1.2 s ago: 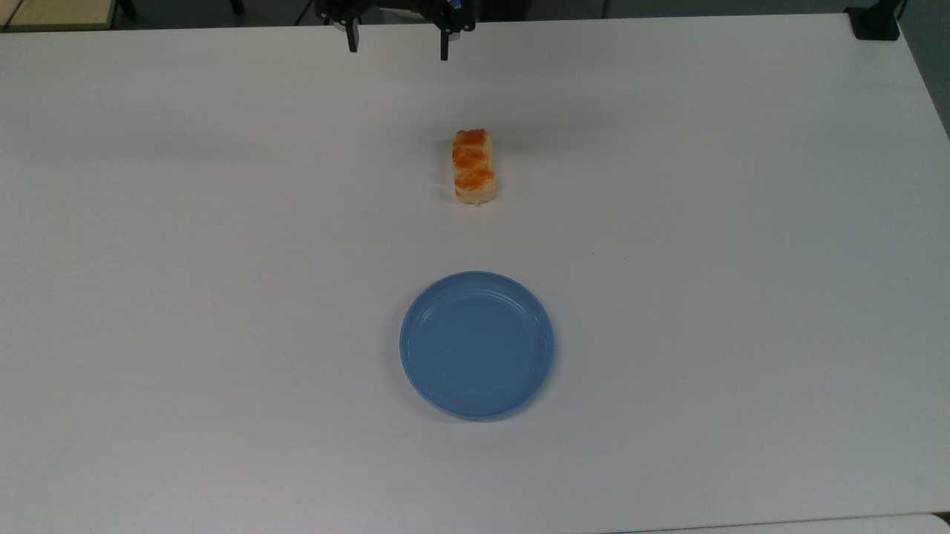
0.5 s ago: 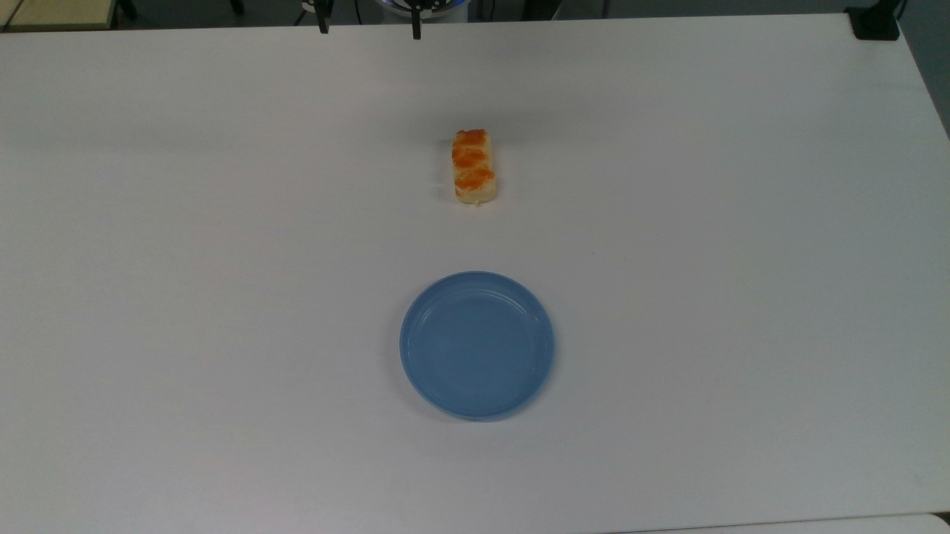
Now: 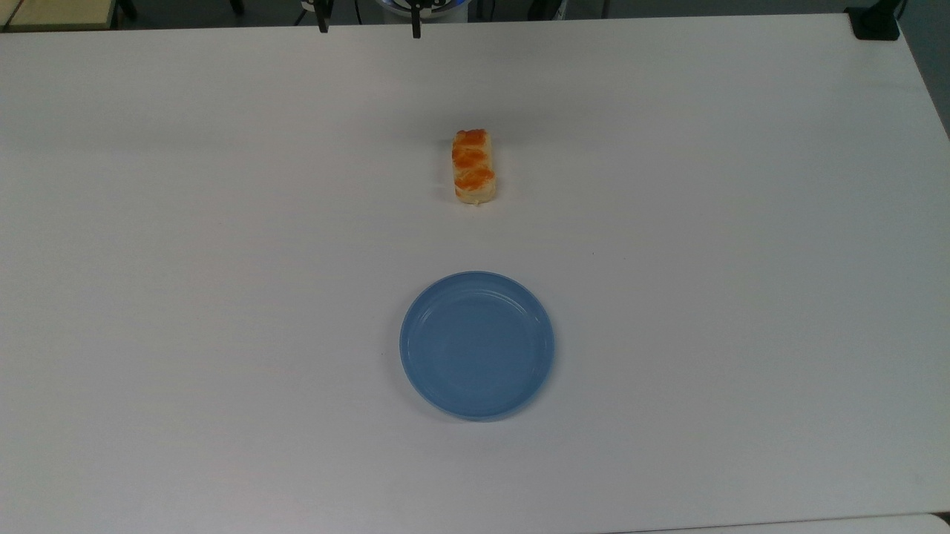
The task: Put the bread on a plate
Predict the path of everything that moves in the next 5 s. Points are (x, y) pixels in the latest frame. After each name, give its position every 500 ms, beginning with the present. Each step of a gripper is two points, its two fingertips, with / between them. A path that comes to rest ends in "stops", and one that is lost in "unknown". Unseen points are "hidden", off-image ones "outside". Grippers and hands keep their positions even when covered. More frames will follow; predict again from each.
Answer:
golden bread roll: (473, 166) (473, 166) (473, 166) (473, 166) (473, 166) (473, 166) (473, 167) (473, 175) (473, 223) (474, 290) (477, 341)
black robot gripper: (324, 31)/(416, 37) (327, 34)/(421, 36) (335, 37)/(428, 38) (354, 66)/(440, 66) (388, 112)/(465, 110) (422, 141)/(490, 135) (443, 163)/(493, 158) (454, 175)/(488, 170) (455, 216)/(489, 213) (455, 281)/(491, 280) (455, 329)/(506, 330)

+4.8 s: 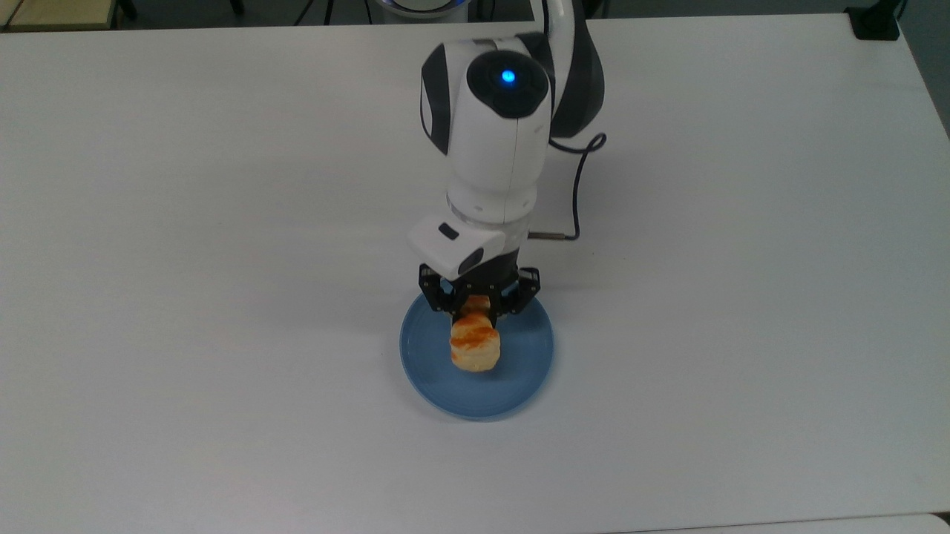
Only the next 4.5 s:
golden bread roll: (475, 331) (479, 355) stops
black robot gripper: (456, 322)/(493, 322) (454, 338)/(522, 340) (412, 262)/(492, 272) (363, 152)/(449, 168) (332, 98)/(423, 111) stops

